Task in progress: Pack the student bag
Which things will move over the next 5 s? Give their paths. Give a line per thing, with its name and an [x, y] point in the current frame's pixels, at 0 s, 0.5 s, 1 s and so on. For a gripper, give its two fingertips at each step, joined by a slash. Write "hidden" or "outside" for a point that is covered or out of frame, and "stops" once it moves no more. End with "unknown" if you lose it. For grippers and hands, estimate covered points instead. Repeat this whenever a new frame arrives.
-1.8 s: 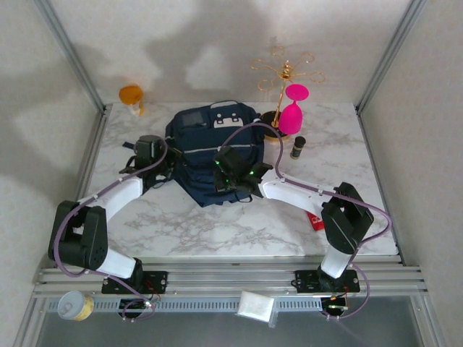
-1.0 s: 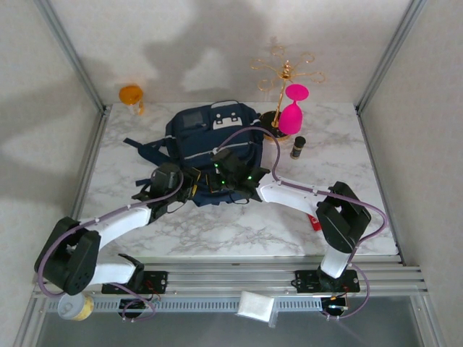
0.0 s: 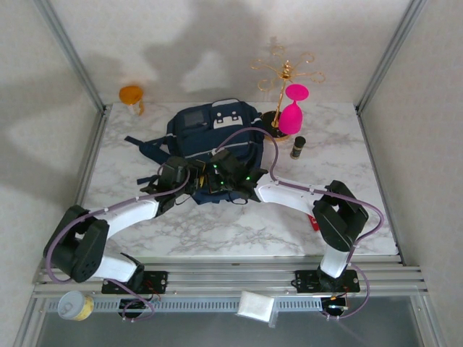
navy blue backpack: [213, 150] [208, 153] [202, 156] [200, 158] [199, 160] [198, 162] [198, 164] [198, 164] [196, 164] [192, 165] [191, 166]
robot's left gripper: [202, 175]/[203, 166] [187, 168]/[187, 168] [161, 174]/[165, 165] [194, 186]/[197, 176] [183, 176]/[183, 176] [172, 181]/[172, 180] [160, 185]/[165, 178] [173, 178]/[179, 172] [183, 180]/[191, 174] [196, 190]/[207, 185] [194, 192]/[206, 188]
robot's right gripper: [210, 179]/[210, 179] [215, 178]/[215, 177] [218, 181]/[219, 181] [213, 184]/[213, 184] [218, 182]/[219, 182] [227, 176]/[227, 176] [227, 178]/[235, 175] [212, 158]/[224, 161] [208, 163]/[215, 164] [204, 167]/[204, 167] [200, 169]/[200, 169]

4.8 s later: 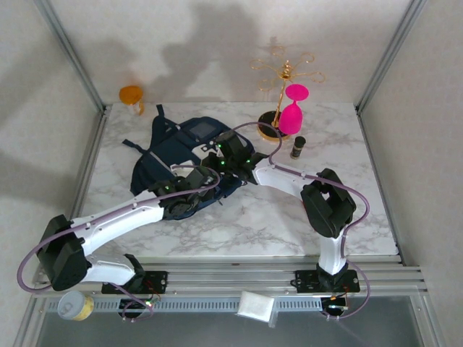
navy blue backpack: [191, 166] [190, 167] [189, 167] [193, 166] [202, 164] [201, 164] [191, 167] [188, 172] [202, 169] stops
robot's left gripper: [195, 191]/[206, 186] [191, 192]/[201, 188] [190, 189]/[191, 189] [190, 186]/[190, 186] [195, 185]/[195, 185] [197, 188]/[197, 188] [185, 191]/[185, 191] [206, 197]/[207, 197] [202, 195]/[202, 195] stops
robot's right gripper: [202, 168]/[202, 169] [199, 170]/[199, 170] [199, 169]/[199, 169] [208, 163]/[208, 163] [218, 154]/[224, 156] [203, 170]/[214, 177] [190, 172]/[191, 172] [225, 163]/[225, 163] [229, 168]/[240, 171] [218, 174]/[228, 178] [215, 171]/[226, 174]

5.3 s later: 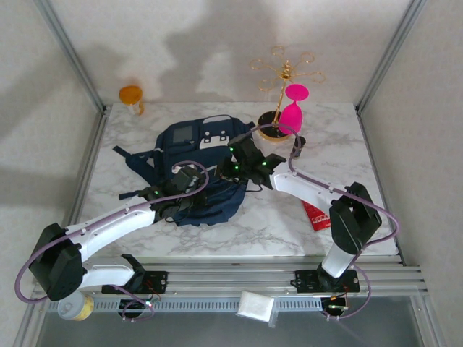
navy blue backpack: [201, 169] [211, 164] [220, 163] [221, 163] [221, 162] [222, 161] [224, 161] stops
robot's left gripper: [201, 193]/[201, 193] [190, 189]/[190, 189] [174, 189]/[174, 189] [190, 182]/[192, 182] [190, 177]/[195, 176] [191, 188]/[203, 188] [206, 186]/[216, 189] [213, 185]/[216, 186] [207, 181]/[208, 181] [212, 185]/[213, 185] [211, 187]/[221, 187]
robot's right gripper: [218, 174]/[220, 175] [241, 161]/[242, 162] [250, 158]/[251, 159] [229, 162]/[242, 168] [227, 169]/[227, 169] [244, 151]/[245, 152] [246, 151]/[247, 152] [247, 150]/[248, 151] [249, 150]/[250, 151] [265, 157]/[278, 166] [314, 179]/[330, 197]

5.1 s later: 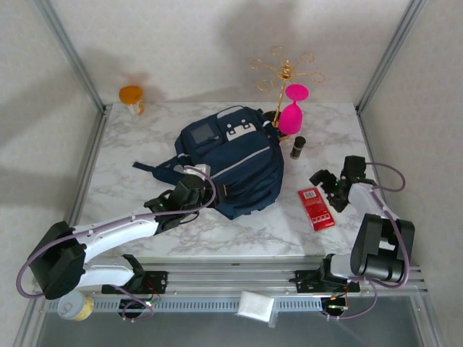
navy blue backpack: [228, 161] [228, 161] [228, 161] [228, 161] [228, 161] [228, 161] [228, 161] [228, 162] [235, 167] stops
flat red package: [316, 209] [296, 214] [297, 213] [295, 211] [295, 198] [294, 184] [292, 177] [274, 172] [262, 161] hidden hidden
robot's left gripper: [212, 188]/[223, 188] [258, 204]/[266, 204] [285, 213]/[288, 212] [285, 209]/[285, 209] [277, 204]/[281, 204] [241, 172]/[254, 179] [233, 164]/[241, 170] [236, 155]/[237, 156] [255, 158]/[256, 159] [254, 157]/[255, 157] [247, 154]/[248, 154]
robot's right gripper: [314, 183]/[330, 201] [295, 188]/[309, 206] [300, 201]/[314, 218] [300, 209]/[305, 214] [305, 196]/[305, 196] [304, 178]/[304, 178] [300, 180]/[300, 180] [279, 175]/[279, 175] [265, 159]/[267, 163] [262, 162]/[265, 166] [248, 156]/[251, 159]

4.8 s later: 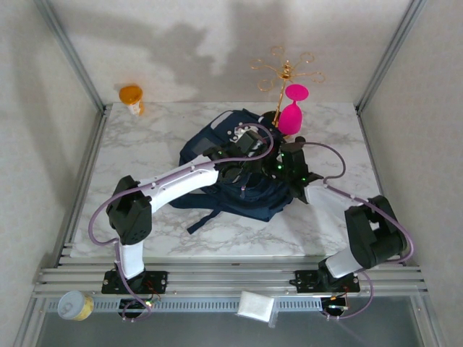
navy blue backpack: [236, 168] [231, 165] [231, 165] [231, 164] [231, 163] [231, 163] [231, 163] [232, 162] [232, 161] [229, 161] [221, 161]
robot's left gripper: [254, 158]/[255, 158] [247, 153]/[248, 153] [248, 155]/[249, 155] [246, 155]/[254, 154] [212, 168]/[222, 163] [215, 177]/[222, 169] [217, 181]/[224, 172] [219, 175]/[223, 170] [221, 178]/[226, 171] [227, 176]/[227, 175] [186, 171]/[192, 164]
robot's right gripper: [254, 162]/[255, 163] [252, 159]/[259, 165] [257, 160]/[258, 161] [272, 152]/[277, 157] [252, 188]/[261, 189] [239, 199]/[249, 197] [238, 195]/[245, 193] [244, 191]/[244, 191] [240, 187]/[240, 187] [243, 186]/[244, 186] [232, 180]/[232, 179]

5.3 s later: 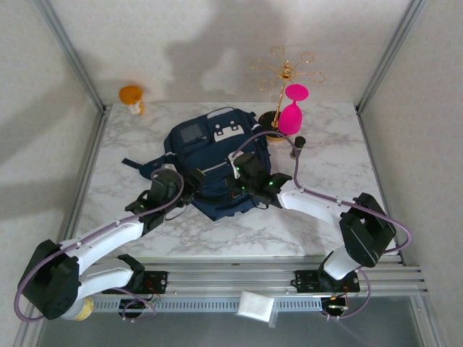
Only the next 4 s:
navy blue backpack: [216, 162] [217, 160] [212, 161] [206, 162] [206, 160] [206, 158] stops
robot's left gripper: [195, 186]/[202, 174] [209, 181]/[211, 175] [182, 170]/[182, 170] [165, 170]/[167, 168] [196, 183]/[202, 171] [196, 170]/[196, 170] [184, 171]/[191, 162] [113, 183]/[135, 165] [125, 176]/[150, 168]
robot's right gripper: [229, 181]/[229, 181] [230, 181]/[230, 180] [237, 177]/[237, 177] [229, 176]/[230, 176] [229, 179]/[229, 179] [234, 170]/[234, 170] [234, 163]/[243, 159] [326, 160]/[350, 172] [310, 168]/[334, 171]

